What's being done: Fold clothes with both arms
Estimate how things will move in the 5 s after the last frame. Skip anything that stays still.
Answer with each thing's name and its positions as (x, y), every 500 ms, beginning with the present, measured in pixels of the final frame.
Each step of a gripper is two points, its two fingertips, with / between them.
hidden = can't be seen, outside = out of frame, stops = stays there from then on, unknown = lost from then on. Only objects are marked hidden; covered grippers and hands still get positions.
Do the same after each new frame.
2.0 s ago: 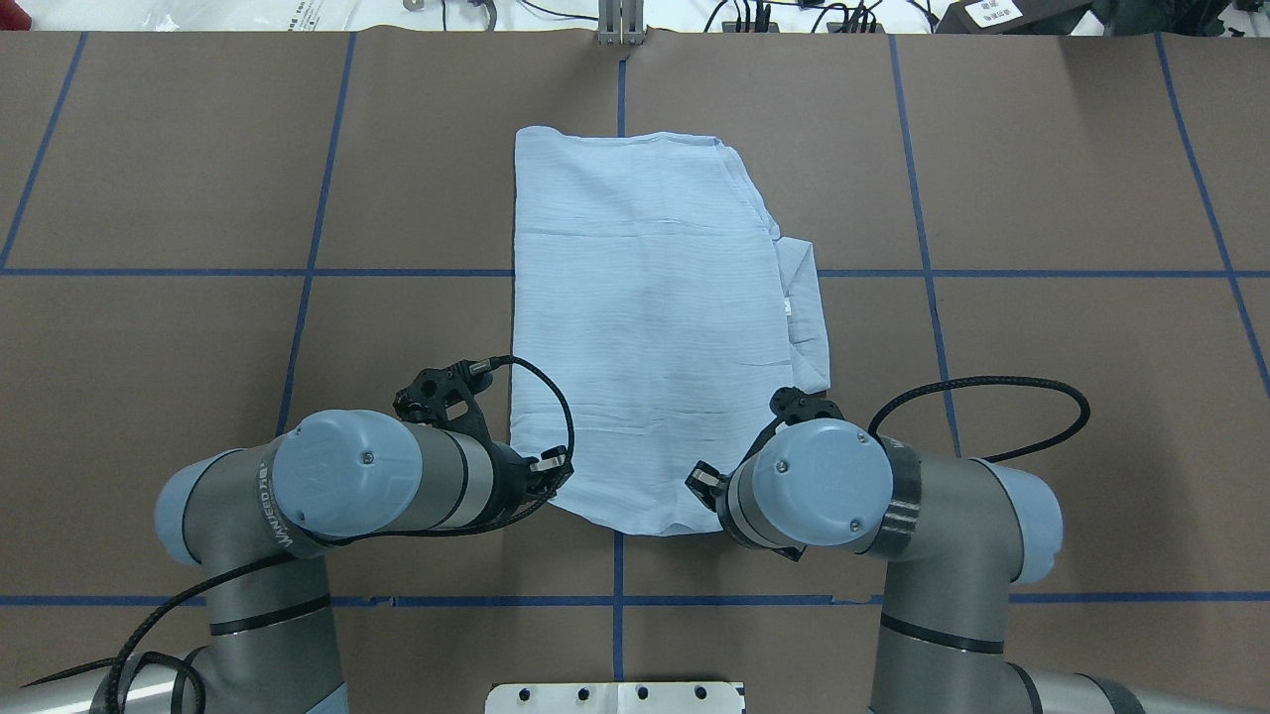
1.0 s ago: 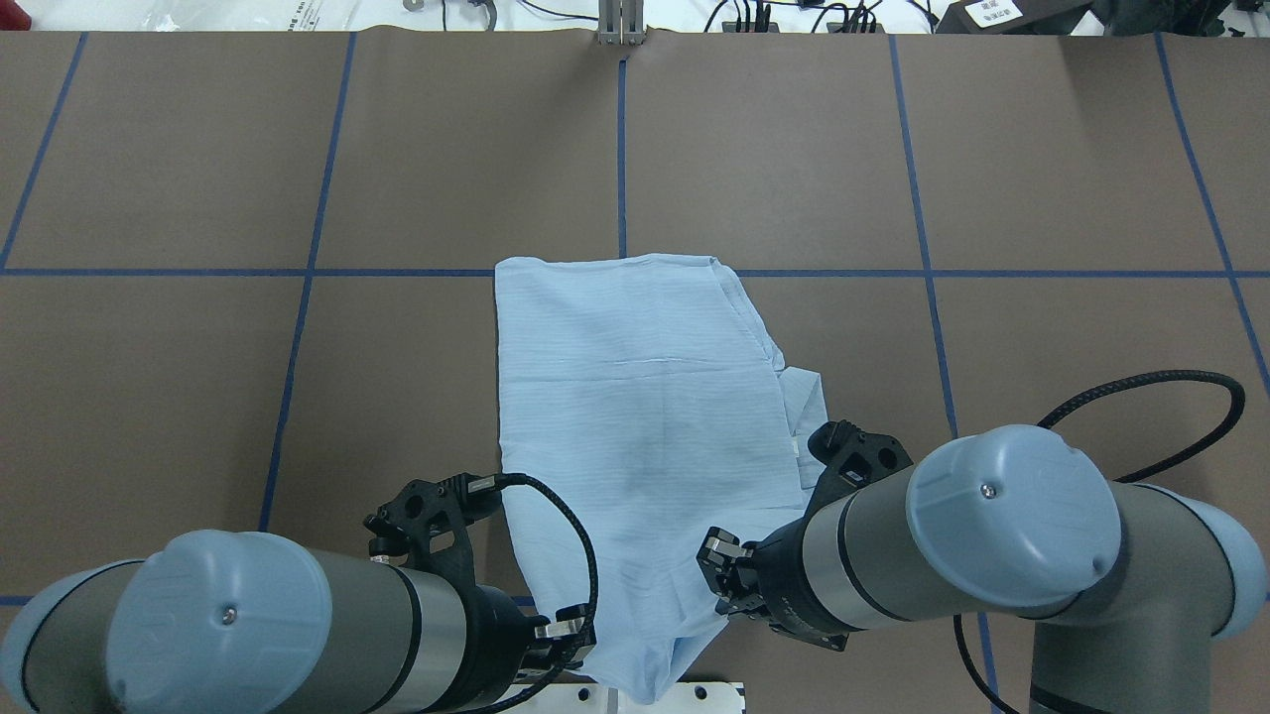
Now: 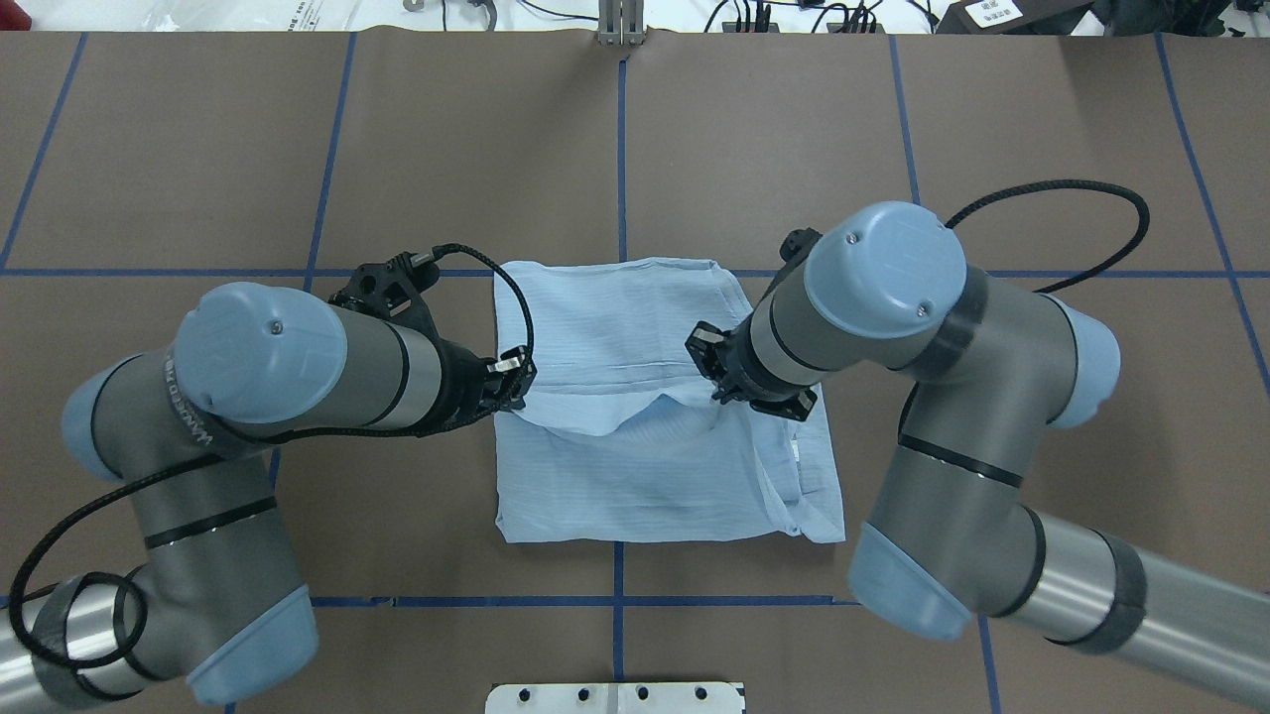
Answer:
light blue shirt: (653, 409) (648, 397) (644, 386) (639, 370) stops
robot's left gripper: (517, 404)/(518, 404) (512, 343)/(513, 343) (518, 306)/(519, 306) (510, 285)/(510, 285) (508, 282)/(509, 282) (506, 281)/(511, 278) (461, 275)/(510, 242) (398, 276)/(459, 241) (317, 270)/(388, 245) (138, 220)/(218, 221) outside/(26, 221)
robot's right gripper: (722, 396)/(723, 397) (703, 321)/(704, 322) (690, 285)/(692, 285) (687, 275)/(688, 276) (690, 267)/(692, 268) (671, 246)/(701, 266) (663, 217)/(725, 257) (682, 199)/(747, 233) (789, 172)/(860, 190) (1002, 137)/(1076, 139) (1165, 171)/(1236, 164)

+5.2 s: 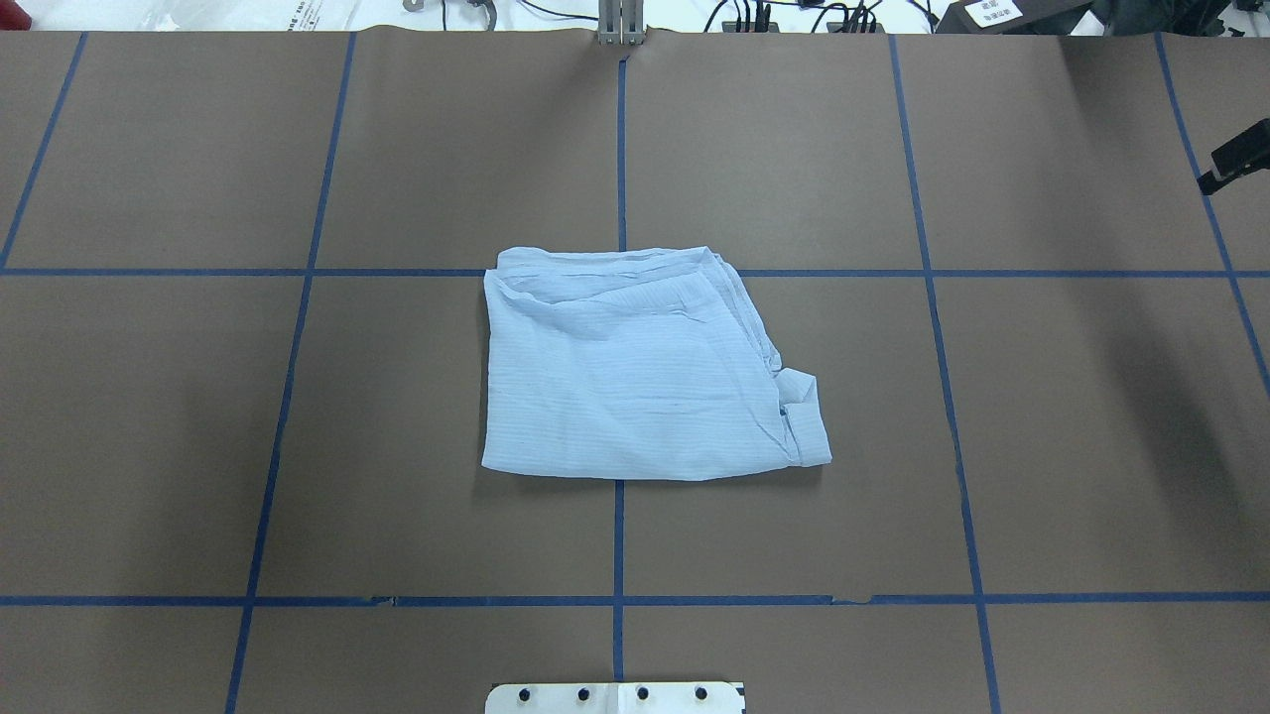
robot's right gripper: (1203, 188)/outside (1248, 232)/outside outside outside outside outside outside stops

